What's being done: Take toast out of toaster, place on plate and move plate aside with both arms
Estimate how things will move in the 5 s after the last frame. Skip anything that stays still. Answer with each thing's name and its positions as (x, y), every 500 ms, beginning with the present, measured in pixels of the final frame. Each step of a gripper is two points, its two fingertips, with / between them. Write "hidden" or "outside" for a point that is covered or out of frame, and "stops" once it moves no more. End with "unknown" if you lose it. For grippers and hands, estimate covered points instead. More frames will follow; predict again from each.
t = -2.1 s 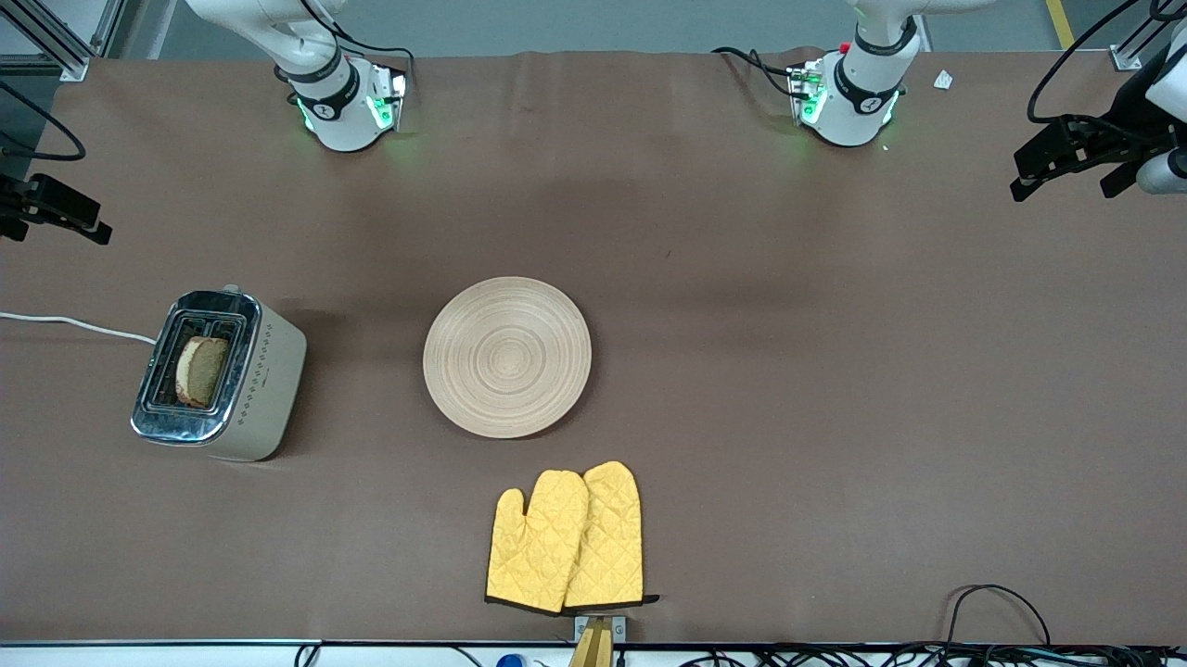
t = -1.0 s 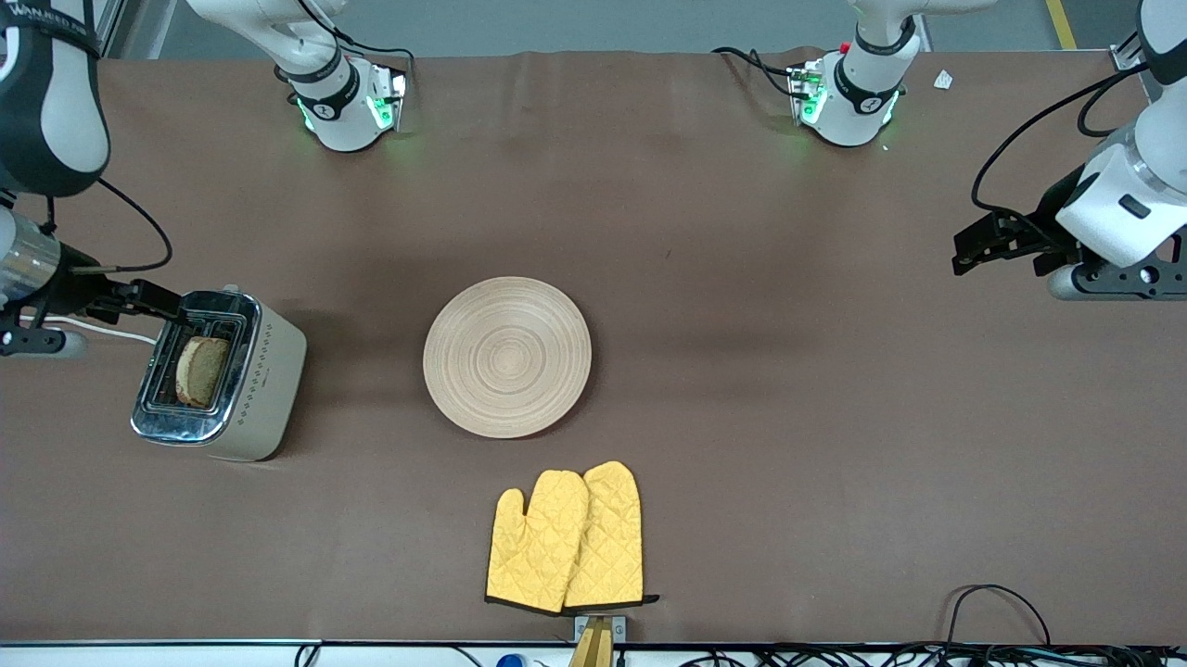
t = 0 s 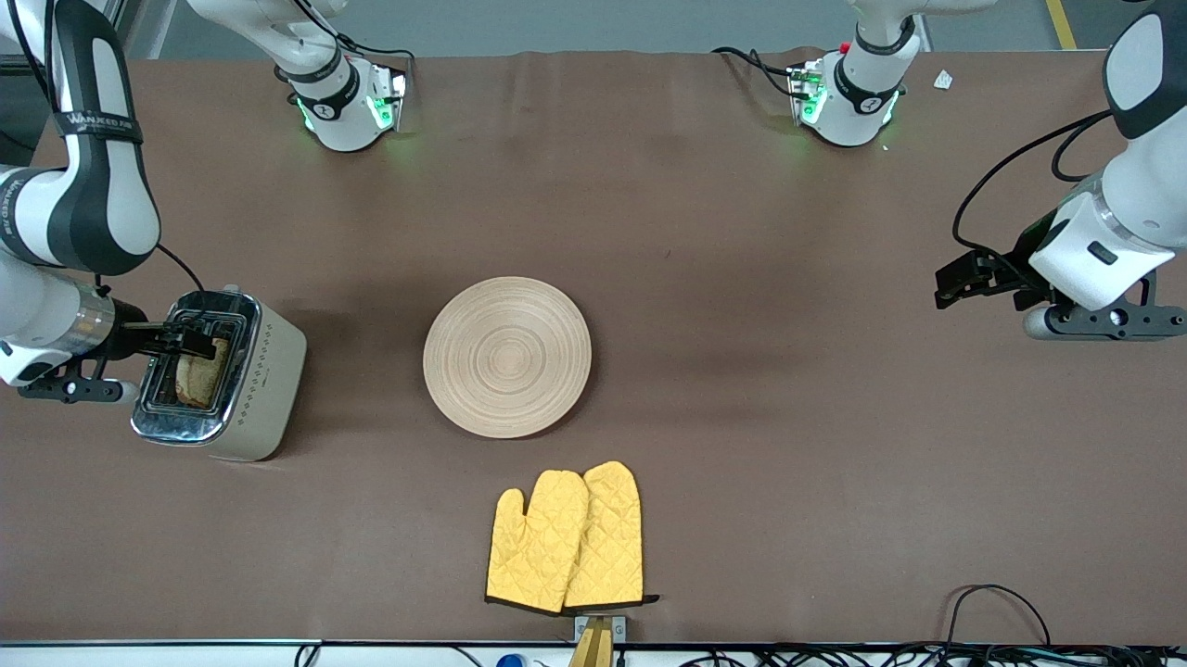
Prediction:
slice of toast: (204, 371) (204, 371) (203, 371) (203, 370) (201, 359) (245, 347) (336, 339) (405, 336) (448, 335) (465, 342) (474, 352)
robot's left gripper: (940, 302)/(1012, 304) (929, 309)/(1001, 312) (895, 313)/(963, 319) (862, 313)/(927, 321) (827, 311)/(885, 315) (798, 309)/(847, 311) (774, 307)/(818, 307) (758, 309)/(800, 309) (717, 309)/(756, 306) (669, 311)/(704, 306) (652, 321)/(682, 320)
robot's right gripper: (158, 351)/(209, 353) (162, 353)/(205, 355) (170, 353)/(199, 356) (185, 354)/(189, 355) (188, 336)/(191, 336) (193, 317)/(197, 317) (304, 312)/(308, 312) (381, 318)/(384, 318) (418, 318)/(420, 318) (463, 316)/(465, 316) (467, 333)/(469, 333)

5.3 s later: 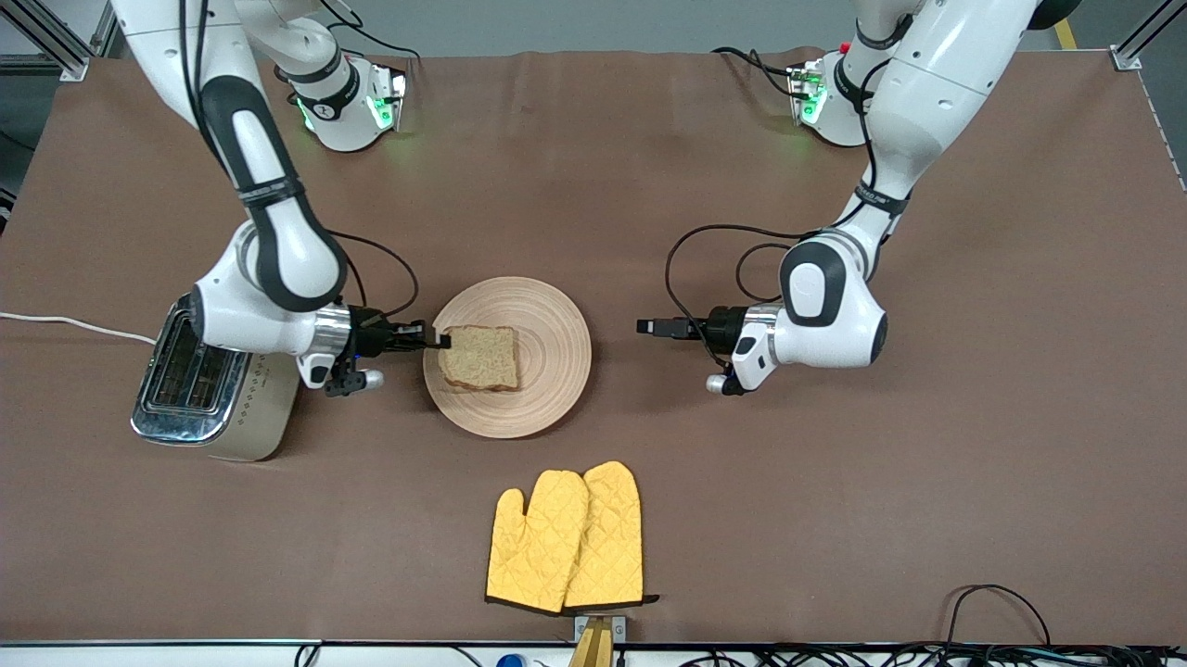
slice of toast: (478, 358) (477, 357) (475, 356) (473, 358) (473, 358) (473, 357) (471, 353) (469, 349) (472, 363) (564, 397) (671, 433)
round wooden plate: (506, 356) (506, 356) (506, 356) (506, 356) (506, 356) (506, 356) (505, 355) (505, 354) (508, 371) (604, 405) (715, 441)
robot's left gripper: (637, 326)/(665, 327) (629, 327)/(652, 335) (625, 330)/(646, 343) (601, 333)/(619, 346) (587, 331)/(603, 343) (581, 339)/(597, 350) (571, 340)/(585, 349) (567, 343)/(571, 346) (572, 358)/(574, 360) (636, 396)/(638, 398) (780, 416)/(781, 417)
robot's right gripper: (448, 342)/(450, 342) (429, 341)/(430, 340) (443, 338)/(445, 338) (431, 340)/(451, 334) (427, 344)/(448, 339) (380, 348)/(406, 341) (299, 341)/(345, 330) (195, 321)/(258, 308) (60, 243)/(136, 236) (0, 198)/(86, 193) (9, 197)/(94, 191)

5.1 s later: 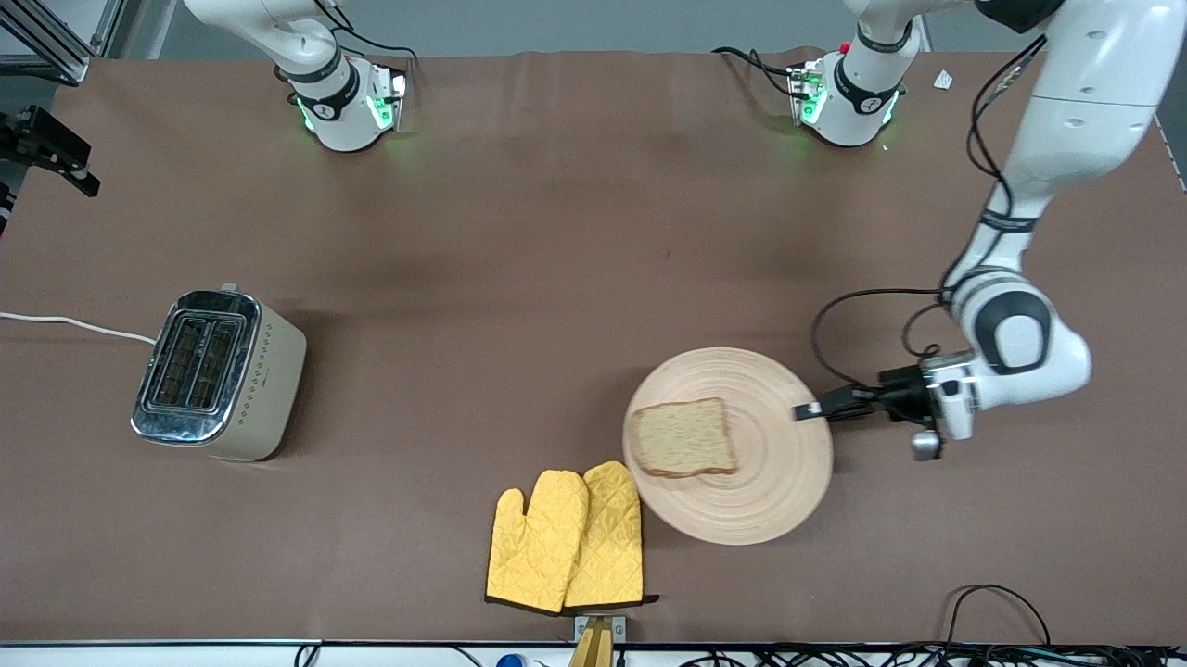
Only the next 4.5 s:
slice of toast: (683, 437) (783, 424) (850, 414) (873, 409) stops
round wooden plate: (727, 445) (827, 429) (892, 417) (913, 411) stops
robot's left gripper: (796, 416)/(797, 417) (906, 396)/(906, 397) (959, 387)/(959, 387) (968, 377)/(968, 377) (973, 375)/(972, 376) (1015, 376)/(1013, 378) (1052, 364)/(1080, 367) (1025, 317)/(1088, 318) (1034, 257)/(1110, 255) (1001, 193)/(1082, 193)
robot's right gripper: (8, 197)/(94, 191) (9, 201)/(95, 195) (19, 205)/(105, 197) (18, 225)/(103, 220) outside/(88, 241) (25, 253)/(104, 249) (32, 255)/(110, 250) (35, 253)/(112, 248) (34, 252)/(111, 247) (40, 252)/(122, 247)

